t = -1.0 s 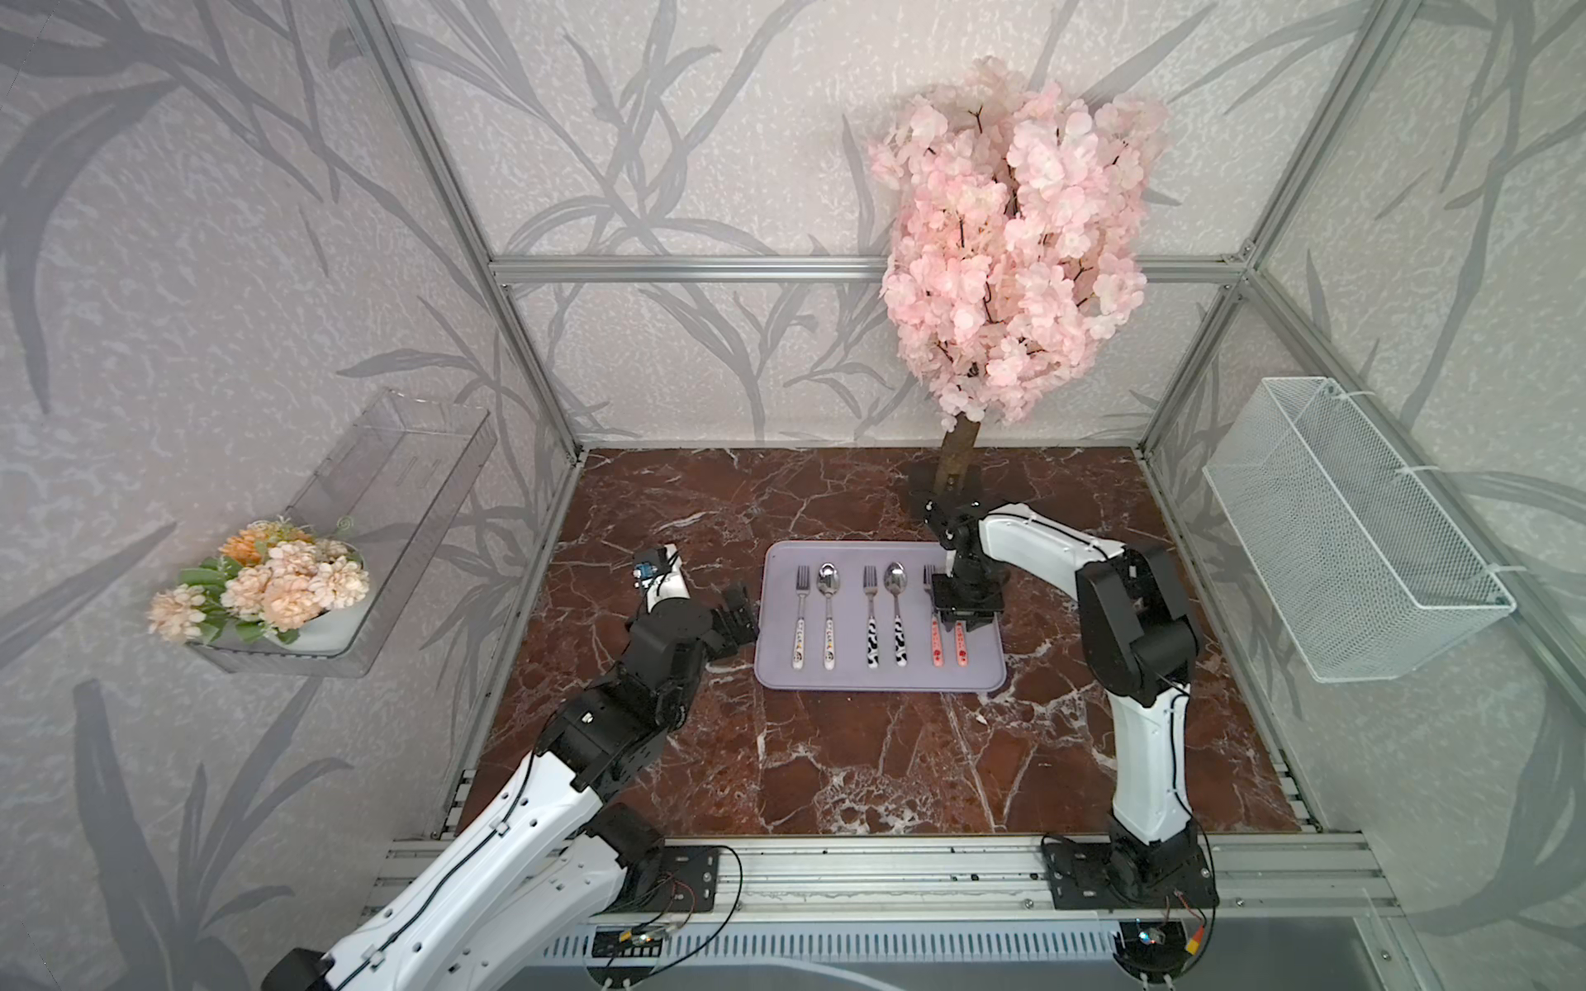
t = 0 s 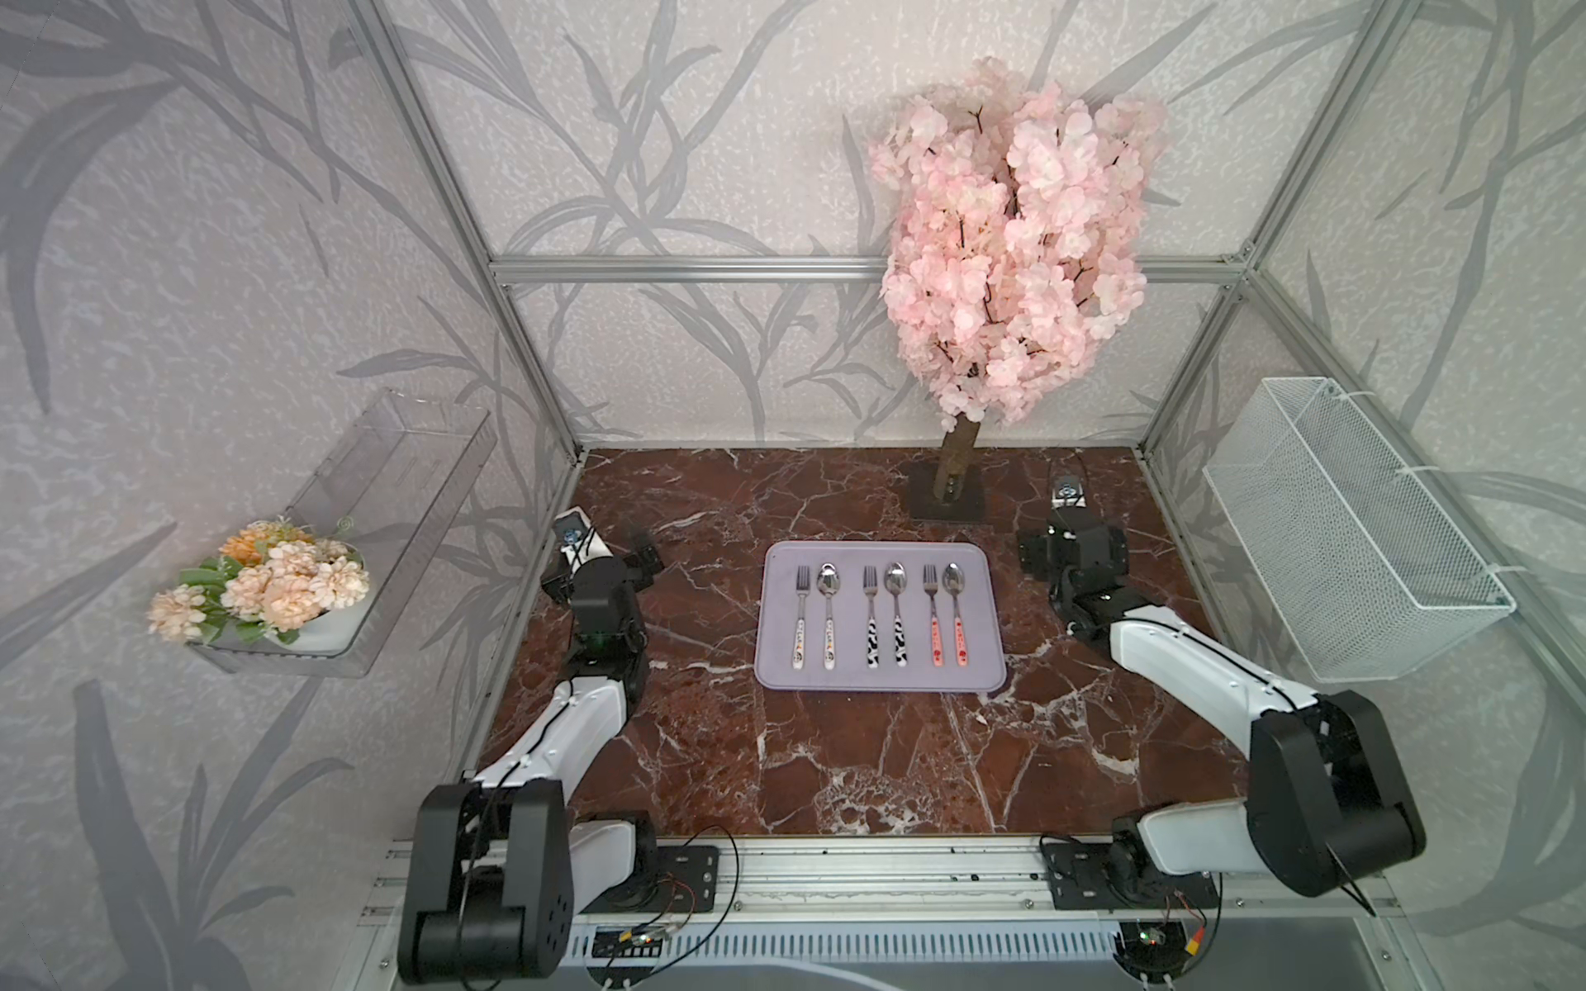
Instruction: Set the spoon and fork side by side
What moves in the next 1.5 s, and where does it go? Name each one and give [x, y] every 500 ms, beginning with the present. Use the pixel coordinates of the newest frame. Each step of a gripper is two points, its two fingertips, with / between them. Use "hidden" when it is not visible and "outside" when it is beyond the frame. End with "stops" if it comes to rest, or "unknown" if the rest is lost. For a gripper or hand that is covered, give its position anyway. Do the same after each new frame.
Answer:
robot's left gripper: [567, 552]/[632, 525] [615, 587]/[677, 574] stops
robot's right gripper: [1036, 531]/[1102, 528] [1039, 531]/[1100, 533] [1032, 574]/[1091, 573] [1034, 579]/[1094, 578]

